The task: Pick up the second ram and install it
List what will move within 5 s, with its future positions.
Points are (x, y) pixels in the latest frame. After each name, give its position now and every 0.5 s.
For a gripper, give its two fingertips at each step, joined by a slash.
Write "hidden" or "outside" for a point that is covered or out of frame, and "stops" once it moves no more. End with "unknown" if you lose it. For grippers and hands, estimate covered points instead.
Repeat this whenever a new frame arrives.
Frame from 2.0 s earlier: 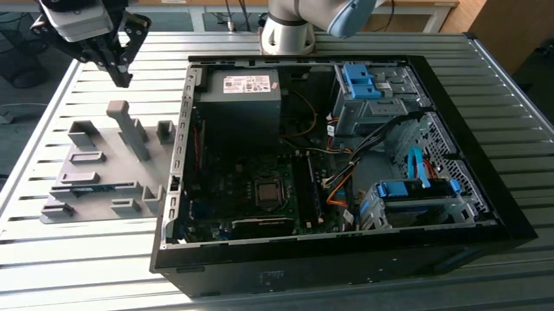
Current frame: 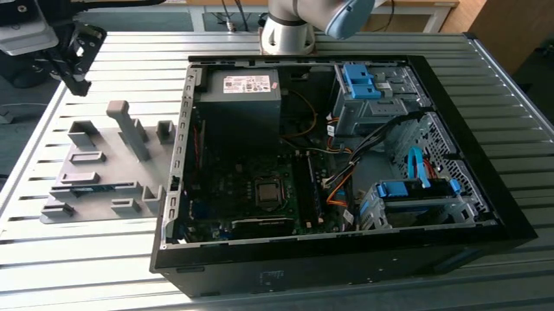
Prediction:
gripper: (85, 98)/(84, 98) (82, 100)/(81, 100) (76, 103)/(76, 103) (61, 105)/(60, 105) (54, 110)/(53, 110) (49, 115)/(48, 115) (43, 119)/(42, 119) (34, 119)/(34, 119) stops

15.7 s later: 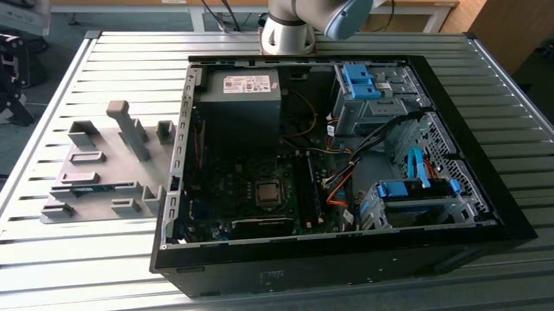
gripper: (27, 129)/(27, 130) (28, 131)/(28, 131) (30, 133)/(29, 133) (30, 133)/(30, 134) (32, 130)/(28, 137) (36, 127)/(26, 145) (40, 131)/(31, 149) (43, 132)/(34, 150) stops

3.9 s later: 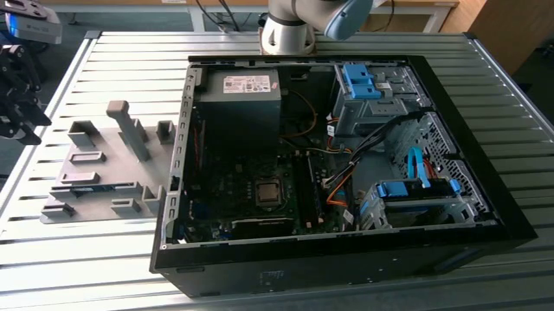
gripper: (45, 131)/(36, 149) (45, 131)/(36, 149) (45, 131)/(36, 149) (48, 128)/(40, 146) (52, 131)/(44, 149) (55, 135)/(47, 152) (57, 140)/(49, 158) (58, 142)/(51, 160) (58, 144)/(50, 162) (60, 147)/(52, 165) (63, 150)/(56, 168)

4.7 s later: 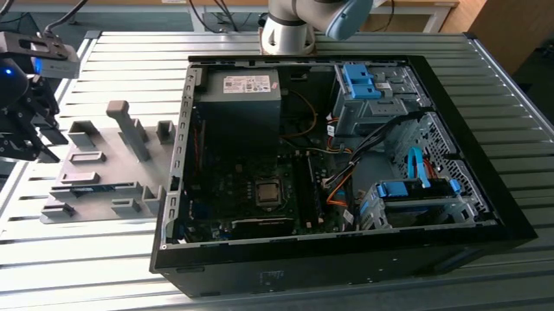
gripper: (61, 148)/(53, 166) (64, 152)/(57, 169) (65, 152)/(58, 170) (66, 154)/(59, 171) (68, 157)/(60, 174) (68, 158)/(61, 175) (68, 159)/(61, 176) (69, 161)/(62, 178) (71, 164)/(64, 181) (73, 167)/(66, 184) (74, 167)/(67, 185)

